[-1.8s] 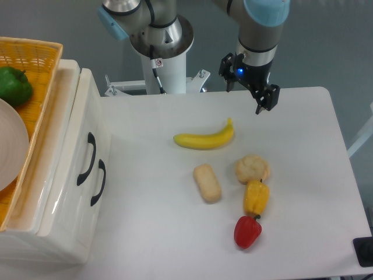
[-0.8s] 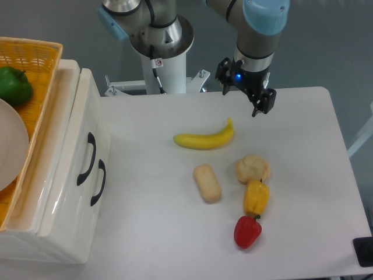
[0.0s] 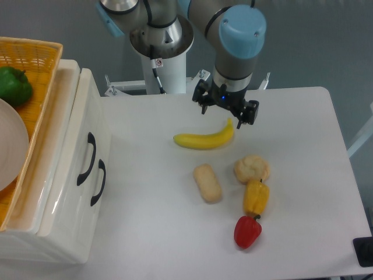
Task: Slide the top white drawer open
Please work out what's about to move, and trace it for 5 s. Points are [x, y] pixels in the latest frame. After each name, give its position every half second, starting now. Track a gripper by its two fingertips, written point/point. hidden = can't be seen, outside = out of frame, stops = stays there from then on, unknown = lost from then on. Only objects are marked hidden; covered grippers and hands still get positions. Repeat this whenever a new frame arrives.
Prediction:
gripper: [236, 125]/[204, 112] [218, 137]/[183, 129] [197, 148]/[160, 144] [178, 153]/[140, 151] [167, 159]/[130, 157] [149, 162]/[111, 159] [140, 166]/[104, 162] [135, 164]/[98, 159] [127, 163]/[90, 157] [126, 163]/[89, 157] [124, 163]/[87, 157]

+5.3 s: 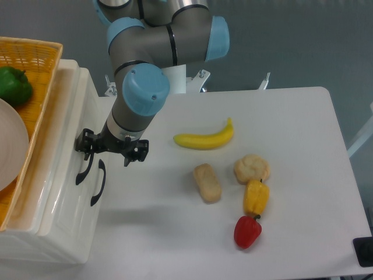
top white drawer: [36, 157] [36, 157] [37, 157] [39, 157] [44, 157] [51, 158] [62, 158] [73, 158] [82, 158] [90, 158] [94, 158]
gripper: [124, 163]/[87, 157] [124, 164]/[88, 158] [127, 164]/[91, 159] [128, 165]/[92, 160] [136, 165]/[99, 160] [141, 165]/[105, 161] [152, 166]/[116, 162] [162, 167]/[126, 162] [173, 166]/[137, 161] [182, 166]/[146, 161] [188, 166]/[153, 161]

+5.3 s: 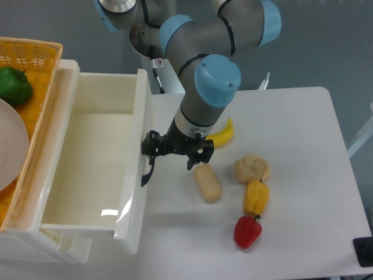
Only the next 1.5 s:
gripper: [187, 166]/[152, 162] [185, 169]/[150, 164] [189, 171]/[154, 166] [209, 171]/[174, 160]

